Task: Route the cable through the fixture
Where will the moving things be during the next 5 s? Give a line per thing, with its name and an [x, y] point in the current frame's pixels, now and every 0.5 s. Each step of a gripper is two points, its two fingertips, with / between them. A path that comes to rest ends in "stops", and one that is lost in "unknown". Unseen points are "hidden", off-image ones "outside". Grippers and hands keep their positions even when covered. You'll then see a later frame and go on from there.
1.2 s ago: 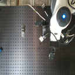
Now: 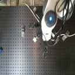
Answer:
white cable with colored tape: [47, 28] [46, 29] [46, 29] [48, 28] [49, 26] [49, 25] [47, 26] [46, 26] [44, 26] [44, 26] [44, 26]
robot's right gripper: [44, 28]/[44, 27] [44, 29]/[44, 29] [45, 30]/[45, 29] [47, 30]/[47, 29] [49, 28]/[49, 27] [47, 25]/[47, 24] [44, 25]/[44, 24] [43, 27]/[42, 26] [40, 27]/[40, 26] [40, 28]/[40, 27] [41, 27]/[41, 26]

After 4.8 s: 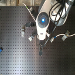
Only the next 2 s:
robot's right gripper: [41, 27]/[41, 26] [39, 27]/[39, 26] [39, 29]/[39, 28] [39, 29]/[39, 28] [39, 30]/[39, 29]

